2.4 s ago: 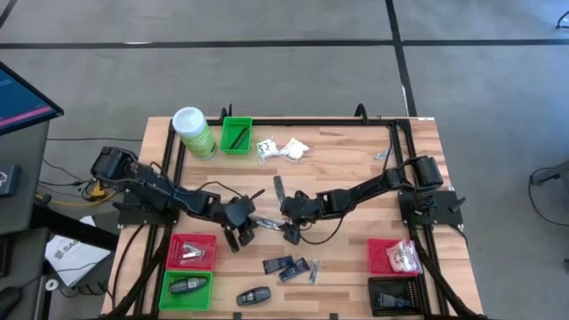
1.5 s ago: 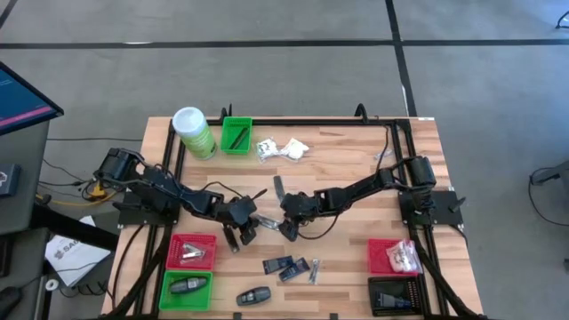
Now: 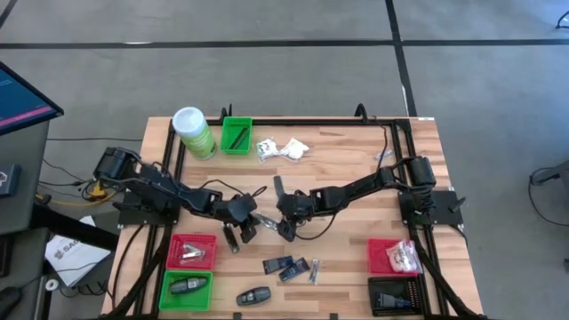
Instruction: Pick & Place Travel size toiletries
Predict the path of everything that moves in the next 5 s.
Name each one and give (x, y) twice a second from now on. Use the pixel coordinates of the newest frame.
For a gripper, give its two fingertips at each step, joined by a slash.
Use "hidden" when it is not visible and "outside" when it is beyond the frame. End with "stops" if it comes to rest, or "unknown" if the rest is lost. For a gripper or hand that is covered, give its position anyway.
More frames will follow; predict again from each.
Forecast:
robot's right gripper: (277, 225)/(282, 214) (277, 226)/(282, 215) (277, 226)/(282, 216) (276, 226)/(281, 216) (276, 226)/(280, 216) (275, 227)/(279, 217) (274, 228)/(278, 218) (275, 227)/(279, 217) (275, 226)/(280, 216) (272, 231)/(276, 221) (280, 227)/(280, 226)

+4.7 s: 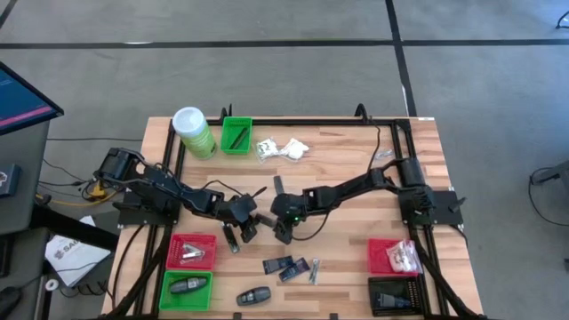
dark comb in clear wrapper: (268, 221) (266, 206) (264, 183) (262, 155) (262, 163) (264, 171) (265, 178) (267, 184) (262, 178) (253, 163) (239, 144)
robot's left gripper: (257, 223)/(257, 223) (260, 221)/(260, 221) (258, 191)/(258, 191) (253, 171)/(253, 173) (252, 161)/(250, 167) (253, 161)/(251, 167) (260, 169)/(258, 173) (263, 173)/(263, 173) (254, 171)/(254, 171) (240, 152)/(240, 152) (224, 135)/(224, 135)
robot's right gripper: (274, 231)/(277, 222) (282, 224)/(282, 223) (273, 191)/(273, 191) (269, 163)/(269, 163) (268, 174)/(268, 174) (271, 185)/(271, 185) (272, 191)/(272, 191) (273, 194)/(273, 194) (270, 174)/(272, 169) (276, 150)/(275, 144) (275, 152)/(275, 145)

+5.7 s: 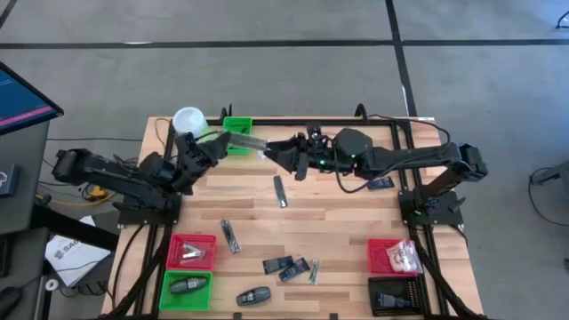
dark comb in clear wrapper: (244, 140) (247, 144) (252, 149) (265, 161) (295, 174) (297, 163) (298, 153) (293, 144) (269, 141) (273, 124) (275, 114)
robot's left gripper: (230, 133)/(230, 133) (236, 137)/(236, 137) (242, 141)/(242, 142) (244, 151)/(242, 152) (250, 161)/(244, 167) (256, 177)/(253, 181) (261, 199)/(259, 200) (258, 173)/(258, 175) (260, 147)/(259, 150) (258, 120)/(258, 125) (277, 115)/(277, 119)
robot's right gripper: (265, 151)/(266, 145) (262, 152)/(264, 147) (263, 154)/(264, 153) (274, 160)/(274, 160) (321, 187)/(321, 187) (364, 219)/(364, 219) (353, 199)/(353, 199) (304, 146)/(304, 146) (282, 141)/(282, 141) (285, 127)/(285, 127) (286, 121)/(286, 121)

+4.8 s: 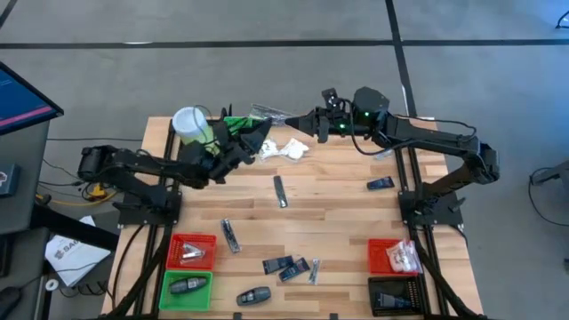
dark comb in clear wrapper: (275, 116) (275, 112) (276, 109) (276, 105) (278, 105) (280, 107) (266, 107) (264, 110) (252, 127) (242, 133) (239, 136)
robot's left gripper: (271, 119)/(271, 123) (276, 113)/(276, 116) (274, 109)/(274, 109) (273, 105)/(273, 106) (273, 103)/(273, 103) (277, 107)/(277, 107) (254, 104)/(254, 104) (272, 103)/(272, 103) (255, 119)/(255, 119) (242, 127)/(242, 127) (237, 131)/(237, 131)
robot's right gripper: (286, 122)/(286, 122) (287, 117)/(287, 117) (288, 114)/(288, 114) (289, 111)/(289, 111) (287, 110)/(287, 110) (290, 114)/(288, 112) (307, 110)/(303, 107) (308, 120)/(305, 116) (311, 129)/(309, 123) stops

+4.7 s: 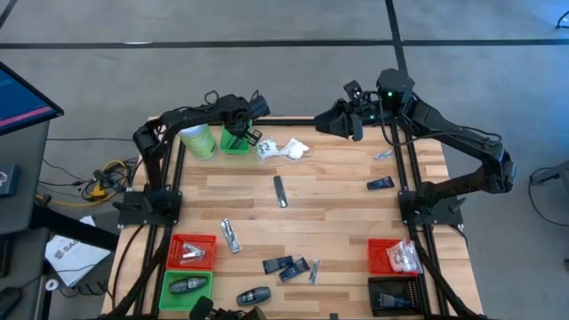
robot's left gripper: (237, 130)/(237, 130) (234, 132)/(235, 133) (232, 130)/(239, 134) (248, 121)/(255, 125) (271, 154)/(276, 158) (274, 199)/(277, 203) (281, 214)/(284, 219) (283, 207)/(287, 212) (284, 200)/(287, 204) (285, 193)/(289, 196) (285, 194)/(289, 197)
robot's right gripper: (315, 128)/(313, 121) (315, 128)/(313, 121) (316, 125)/(313, 118) (328, 116)/(329, 109) (335, 140)/(336, 130) (343, 186)/(346, 173) (377, 191)/(382, 175) (379, 184)/(381, 167) (381, 189)/(382, 173) (381, 191)/(380, 175) (378, 191)/(377, 175)

